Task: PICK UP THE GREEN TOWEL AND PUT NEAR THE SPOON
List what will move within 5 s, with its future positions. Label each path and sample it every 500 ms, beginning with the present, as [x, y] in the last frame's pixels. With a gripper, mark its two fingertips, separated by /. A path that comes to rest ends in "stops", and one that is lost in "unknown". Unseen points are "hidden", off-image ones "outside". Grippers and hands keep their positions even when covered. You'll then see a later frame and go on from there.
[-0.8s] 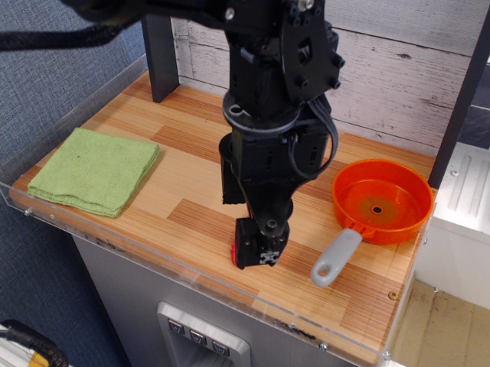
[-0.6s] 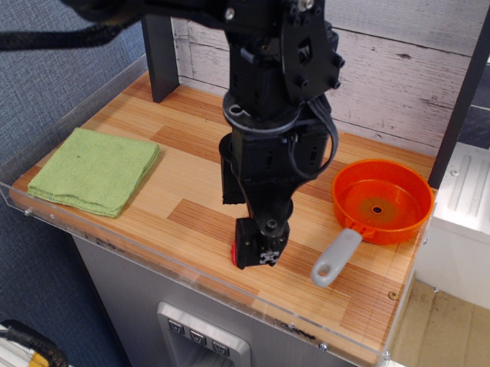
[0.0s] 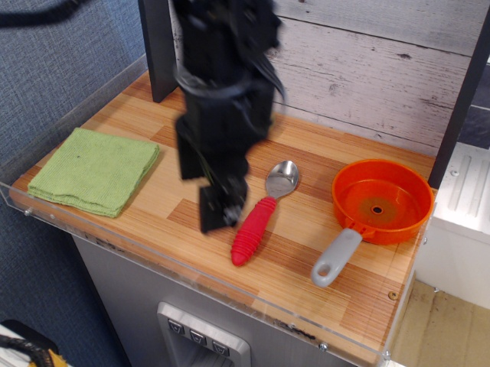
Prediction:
green towel: [95, 171] [95, 171] [95, 171] [95, 171] [96, 170] [103, 174] [121, 185] [147, 198] [163, 208] [170, 212] [170, 212]
black gripper: [191, 177]/[212, 229] [136, 152]/[166, 189] [100, 148]/[132, 177] [70, 147]/[105, 169] [72, 157]/[108, 177] [82, 163]/[117, 182] [100, 171]/[134, 192] [125, 181]/[159, 205] [142, 190]/[174, 216] [144, 172]/[176, 201] [141, 137]/[177, 166]

